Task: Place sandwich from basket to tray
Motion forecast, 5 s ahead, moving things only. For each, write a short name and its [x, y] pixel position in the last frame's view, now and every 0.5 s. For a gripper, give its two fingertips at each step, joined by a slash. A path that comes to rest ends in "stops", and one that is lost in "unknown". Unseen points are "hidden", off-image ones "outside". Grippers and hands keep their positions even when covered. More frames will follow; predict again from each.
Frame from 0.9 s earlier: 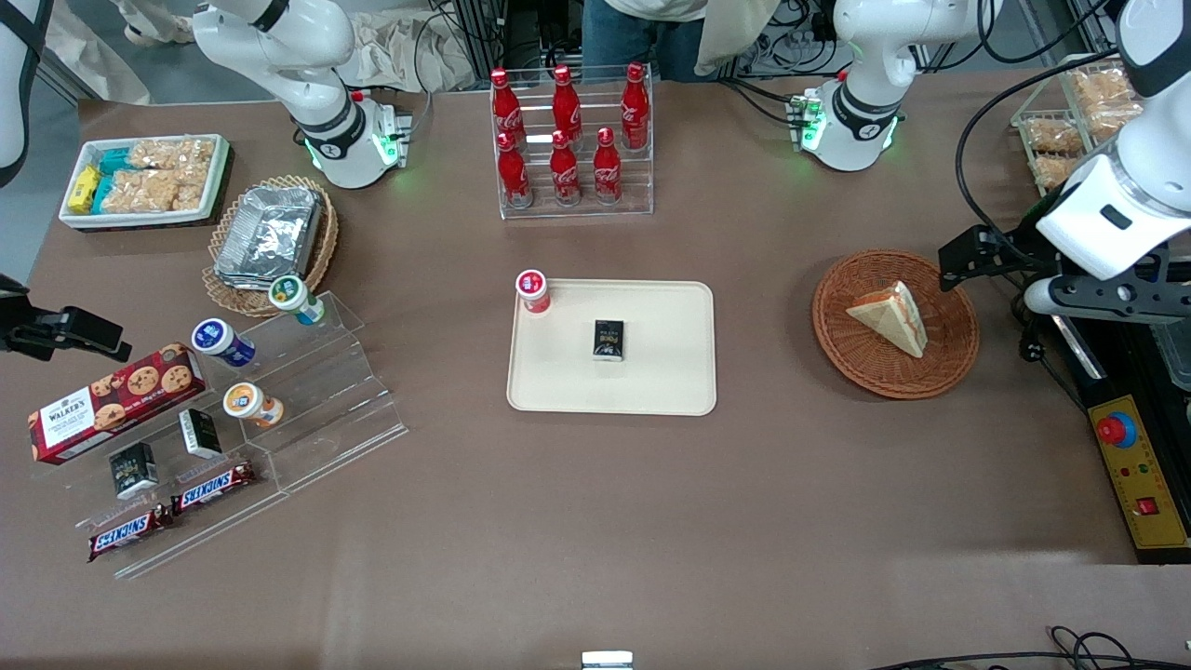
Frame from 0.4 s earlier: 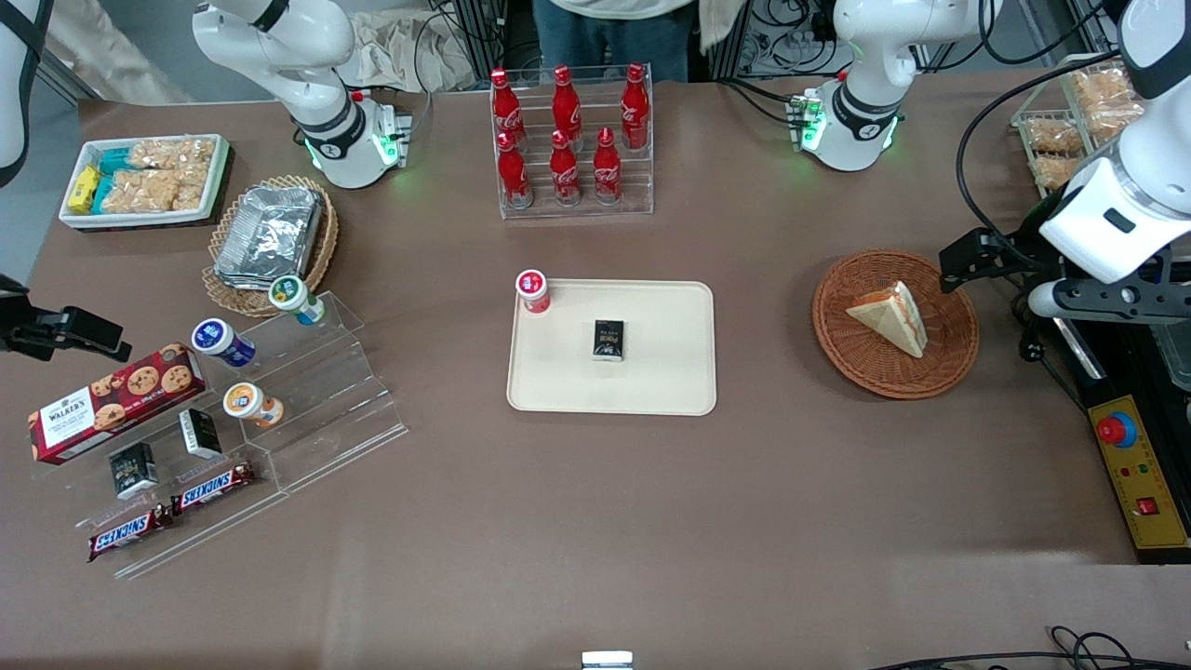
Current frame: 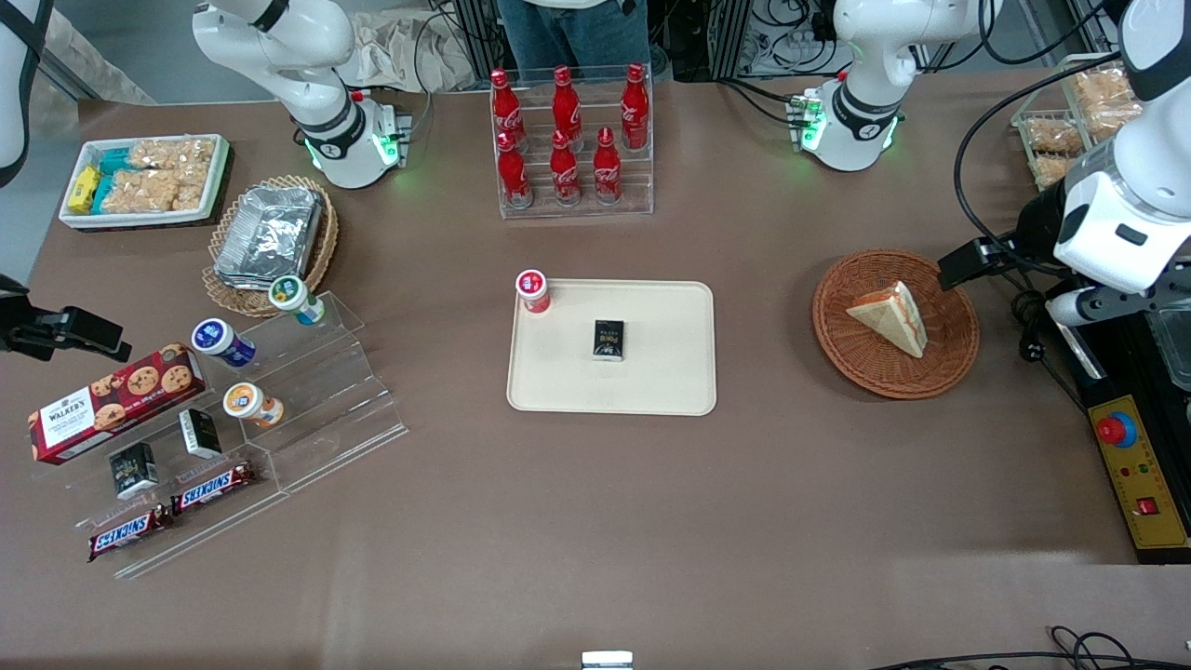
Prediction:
triangular sandwich: [891, 316] [891, 316] [891, 316] [891, 316] [891, 316] [891, 316] [893, 316] [910, 309] [903, 283] [816, 269] [734, 288]
gripper: [943, 285]/[1011, 268] [934, 259]/[982, 218] [908, 252]/[947, 207] [895, 275]/[932, 233] [879, 305]/[910, 266] [878, 310]/[906, 273] [881, 322]/[904, 289] [894, 317]/[903, 303] [900, 260]/[910, 254] [804, 243]/[817, 241] [714, 255]/[726, 255]

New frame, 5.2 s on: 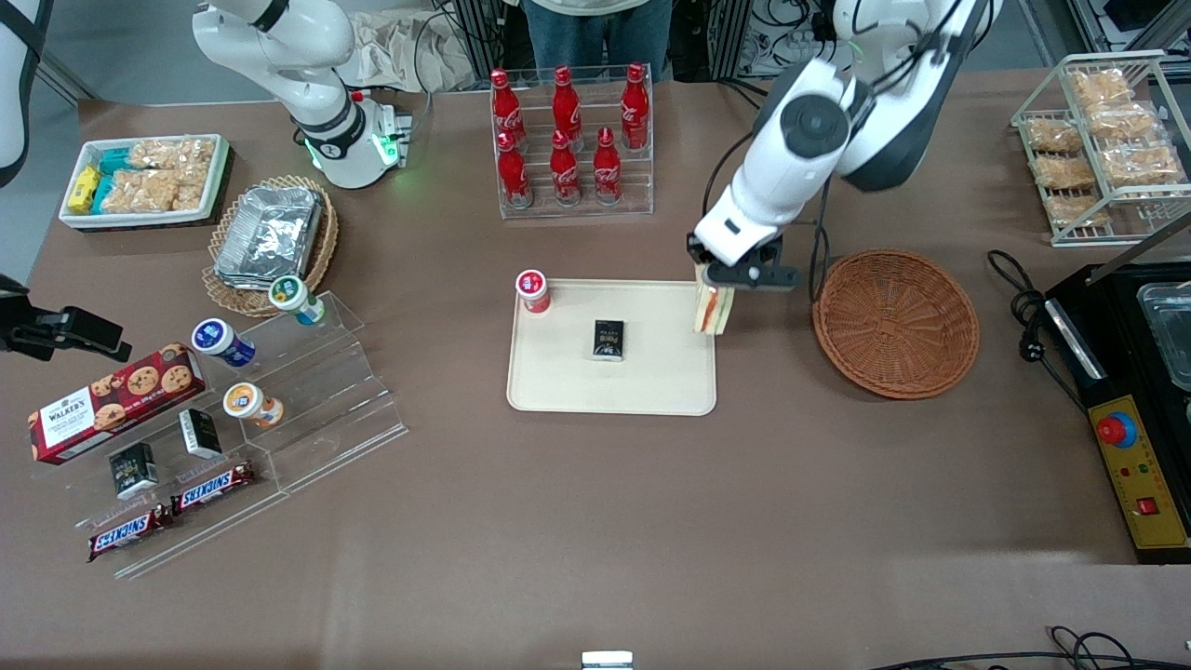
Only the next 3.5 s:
triangular sandwich: [713, 300] [698, 331] [691, 339] stops
gripper: [708, 270]/[720, 271] [693, 305]/[704, 305] [684, 318]/[694, 318] [678, 327]/[708, 327] [675, 329]/[725, 320] [750, 286]/[811, 275] [911, 264]/[981, 252] [949, 258]/[1025, 247]

